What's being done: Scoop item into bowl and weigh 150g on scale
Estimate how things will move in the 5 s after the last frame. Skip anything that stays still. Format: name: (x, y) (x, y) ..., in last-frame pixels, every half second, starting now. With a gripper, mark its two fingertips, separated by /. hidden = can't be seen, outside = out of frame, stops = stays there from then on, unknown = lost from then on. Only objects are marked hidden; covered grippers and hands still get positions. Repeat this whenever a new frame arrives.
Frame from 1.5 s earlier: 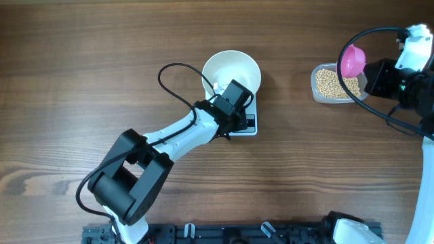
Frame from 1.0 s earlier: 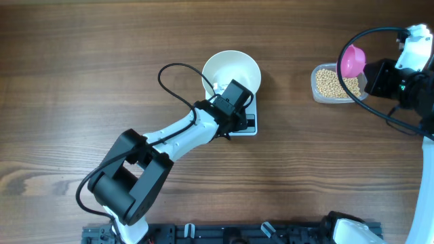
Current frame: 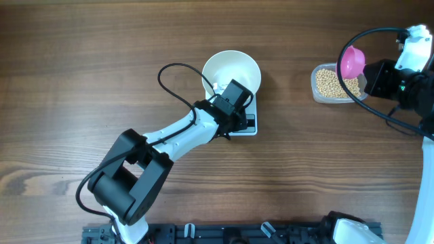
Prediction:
pink measuring scoop: (355, 64) (355, 64) (355, 64) (354, 65) (354, 66) (352, 69) (351, 70) (353, 67) (356, 56) (357, 51) (357, 50)
robot's left gripper: (235, 121)/(235, 121) (237, 122)/(237, 122) (236, 122)/(236, 122) (236, 123)/(236, 123) (231, 110)/(235, 110) (160, 100)/(191, 86) (117, 116)/(145, 94) stops
robot's right gripper: (366, 69)/(366, 69) (366, 69)/(366, 69) (366, 69)/(366, 69) (365, 70)/(365, 70) (365, 70)/(365, 70) (364, 73)/(364, 73) (364, 74)/(364, 74) (366, 68)/(367, 68) (371, 57)/(371, 57) (372, 55)/(372, 56) (373, 54)/(373, 54)

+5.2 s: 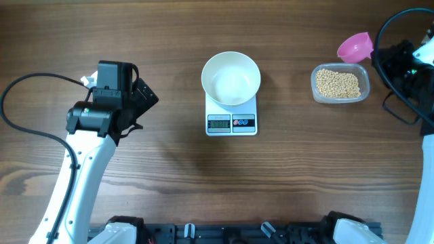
pink measuring scoop: (357, 49) (358, 49) (358, 49) (358, 49) (358, 49) (358, 49) (358, 49) (360, 44) (362, 41) stops
robot's right gripper: (374, 53)/(374, 53) (374, 53)/(374, 53) (374, 53)/(374, 53) (374, 53)/(374, 53) (374, 53)/(374, 53) (374, 53)/(374, 53) (374, 53)/(374, 53) (376, 49)/(376, 49) (376, 49)/(376, 49) (377, 48)/(377, 48) (381, 40)/(381, 40)

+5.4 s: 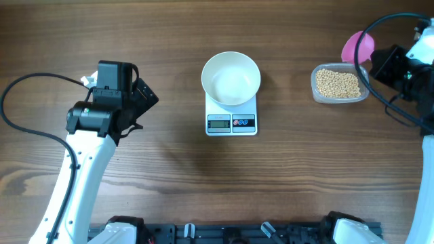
pink measuring scoop: (359, 49) (360, 48) (361, 47) (364, 44) (379, 35) (384, 32) (374, 39) (365, 51) (362, 55) stops
robot's left gripper: (117, 116)/(145, 94) (117, 116)/(145, 94) (117, 116)/(145, 94) (117, 116)/(145, 94) (117, 116)/(145, 94) (117, 116)/(145, 94) (117, 116)/(145, 94) (117, 116)/(145, 94) (146, 114)/(177, 103) (160, 120)/(189, 120) (167, 130)/(198, 134)
robot's right gripper: (374, 54)/(374, 54) (375, 51)/(375, 52) (371, 61)/(371, 61) (381, 42)/(381, 42) (391, 31)/(391, 32) (398, 39)/(398, 39) (386, 44)/(386, 44) (374, 54)/(374, 54) stops

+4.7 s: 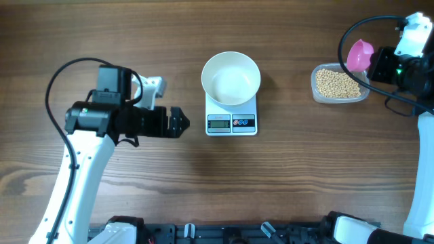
pink measuring scoop: (361, 56) (361, 56) (361, 56) (361, 56) (361, 56) (360, 61) (358, 66) (356, 72) (353, 75) (351, 78) (347, 80)
robot's left gripper: (159, 122)/(189, 124) (163, 127)/(196, 131) (175, 113)/(207, 118) stops
robot's right gripper: (373, 57)/(373, 57) (373, 57)/(373, 57) (373, 57)/(373, 57) (373, 57)/(373, 57) (373, 57)/(373, 57) (373, 58)/(373, 58) (369, 66)/(369, 66) (365, 68)/(365, 68) (361, 71)/(361, 71) (358, 74)/(359, 74) (354, 80)/(354, 80)

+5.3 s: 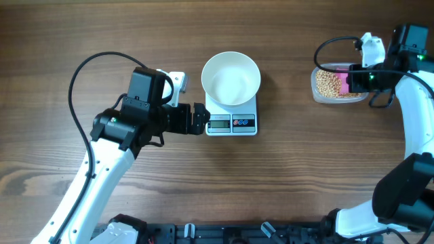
robot's right gripper: (348, 80)/(348, 80) (345, 81)/(345, 81) (338, 82)/(339, 82) (343, 82)/(343, 82) (340, 82)/(340, 83) (347, 85)/(347, 85) (349, 85)/(349, 85) (358, 89)/(358, 89) (361, 86)/(361, 86) (369, 84)/(369, 84) (373, 83)/(373, 83)

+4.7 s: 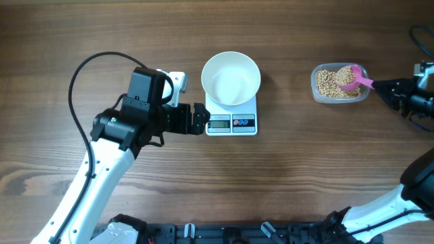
pink measuring scoop: (352, 78) (351, 75) (336, 66) (321, 57) (287, 54) (255, 57) (239, 59) (239, 71) (239, 72) (242, 74) (237, 69)
robot's right gripper: (374, 84)/(374, 84) (373, 82)/(373, 82) (374, 76)/(374, 76) (362, 65)/(362, 65) (312, 60)/(312, 61) (275, 60)/(275, 60) (257, 60)/(257, 60) (251, 66)/(251, 66) (249, 62)/(249, 62) (249, 62)/(250, 62) (240, 55)/(240, 55)

